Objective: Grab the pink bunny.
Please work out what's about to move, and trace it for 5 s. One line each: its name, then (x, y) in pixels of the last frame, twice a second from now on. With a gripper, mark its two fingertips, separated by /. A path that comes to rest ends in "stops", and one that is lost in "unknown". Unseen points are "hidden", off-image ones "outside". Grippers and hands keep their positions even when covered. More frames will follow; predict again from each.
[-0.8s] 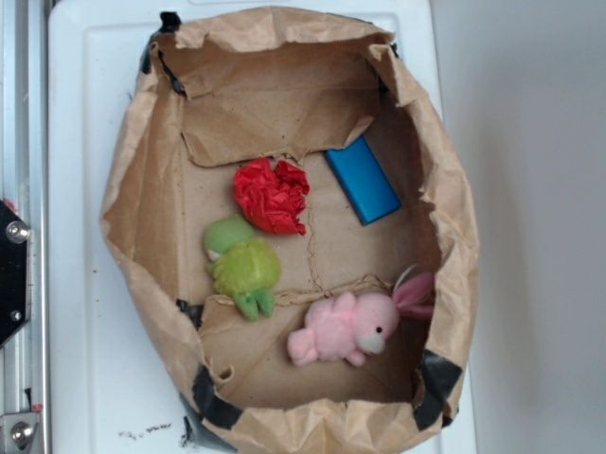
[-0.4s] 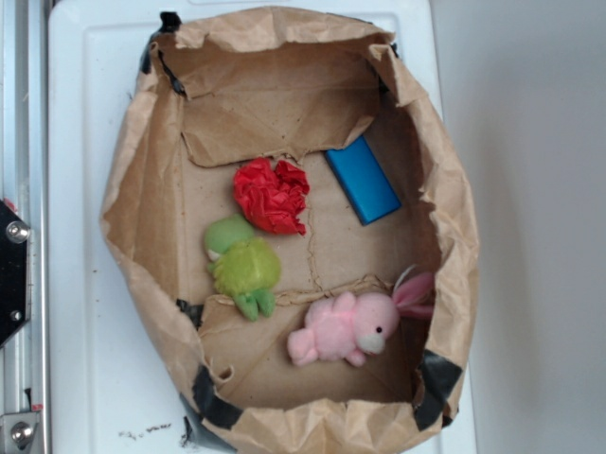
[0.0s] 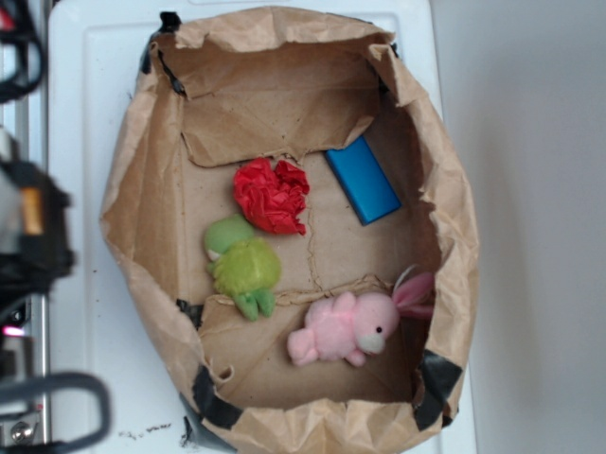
pink plush bunny: (354, 323) (354, 323) (354, 323) (354, 323) (354, 323) (354, 323) (354, 323) (354, 323) (354, 323) (352, 316) (344, 281)
black robot gripper: outside (179, 355)/(179, 189) (262, 322)/(262, 166) (328, 295)/(328, 147) (292, 295)/(286, 156) (265, 303)/(250, 177) (312, 351)/(307, 221) (336, 374)/(328, 249) (344, 378)/(326, 267) (343, 371)/(321, 273) (334, 327)/(318, 248)

